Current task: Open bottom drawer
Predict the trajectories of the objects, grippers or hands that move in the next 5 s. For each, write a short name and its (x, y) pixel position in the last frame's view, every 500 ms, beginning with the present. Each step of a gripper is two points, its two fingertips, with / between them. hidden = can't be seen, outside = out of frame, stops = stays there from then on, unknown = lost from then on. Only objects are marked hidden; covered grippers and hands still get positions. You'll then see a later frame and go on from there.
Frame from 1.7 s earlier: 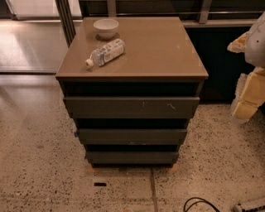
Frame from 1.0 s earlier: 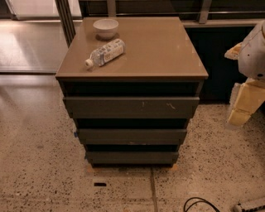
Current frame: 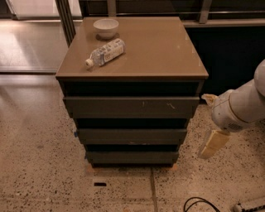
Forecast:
robot gripper: (202, 96)/(202, 157) (195, 107)/(195, 165) (188, 117)/(189, 173) (180, 127)/(182, 181) (171, 136)/(173, 189) (165, 143)/(167, 194) (162, 152)/(163, 199) (159, 160)/(159, 203) (159, 160)/(159, 203) (158, 161)/(157, 202) (157, 160)/(154, 198)

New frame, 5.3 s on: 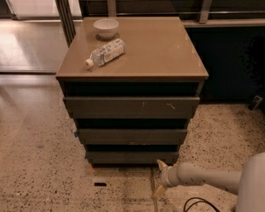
robot gripper: (157, 160)/(154, 198) (156, 159)/(152, 196) (156, 154)/(152, 188) (156, 147)/(152, 179) (154, 147)/(150, 178) (152, 147)/(149, 177) (149, 149)/(149, 178) (149, 151)/(150, 179) (148, 152)/(150, 181) (148, 154)/(150, 182) (147, 154)/(150, 183)

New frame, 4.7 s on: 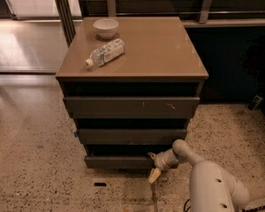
gray drawer: (132, 159) (132, 160) (132, 161) (132, 165) (132, 169) (132, 170) (132, 174) stops
robot gripper: (148, 154)/(150, 182) (147, 155)/(150, 184) (146, 157)/(149, 187) (143, 165)/(148, 195) (141, 172)/(147, 203) (141, 178)/(149, 207) (139, 189)/(151, 210) (139, 188)/(150, 210) (139, 186)/(151, 210) stops

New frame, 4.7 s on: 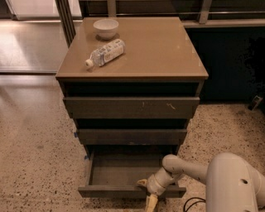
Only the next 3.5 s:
gray drawer: (132, 172) (132, 174) (132, 176) (132, 177) (132, 177) (132, 177) (132, 178) (132, 180)
robot gripper: (137, 182)/(148, 210) (139, 186)/(150, 210) (140, 190)/(151, 210) (140, 192)/(152, 210) (140, 192)/(152, 210) (141, 193)/(153, 210) (141, 195)/(153, 210) (141, 198)/(154, 210)

